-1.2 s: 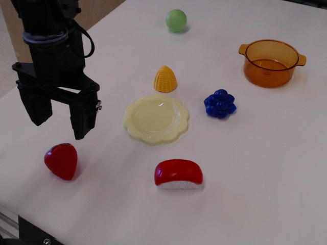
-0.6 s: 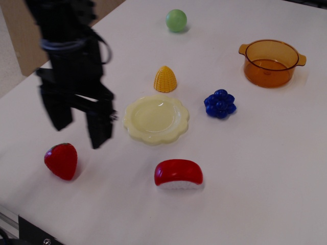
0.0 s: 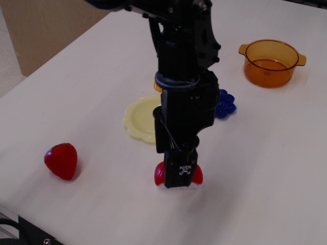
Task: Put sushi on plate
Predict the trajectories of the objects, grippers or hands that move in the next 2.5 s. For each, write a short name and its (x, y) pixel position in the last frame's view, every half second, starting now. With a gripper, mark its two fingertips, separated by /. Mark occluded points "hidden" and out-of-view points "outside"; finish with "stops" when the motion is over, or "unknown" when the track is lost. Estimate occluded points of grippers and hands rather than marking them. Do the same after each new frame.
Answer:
red and white toy sushi: (178, 175) (178, 175) (178, 171) (157, 151) (150, 123) (150, 102)
black robot gripper: (169, 152)/(178, 186) (181, 151)/(186, 187) (177, 158)/(183, 187) (153, 146)/(165, 168) (144, 119)/(160, 137) (143, 97)/(160, 113)

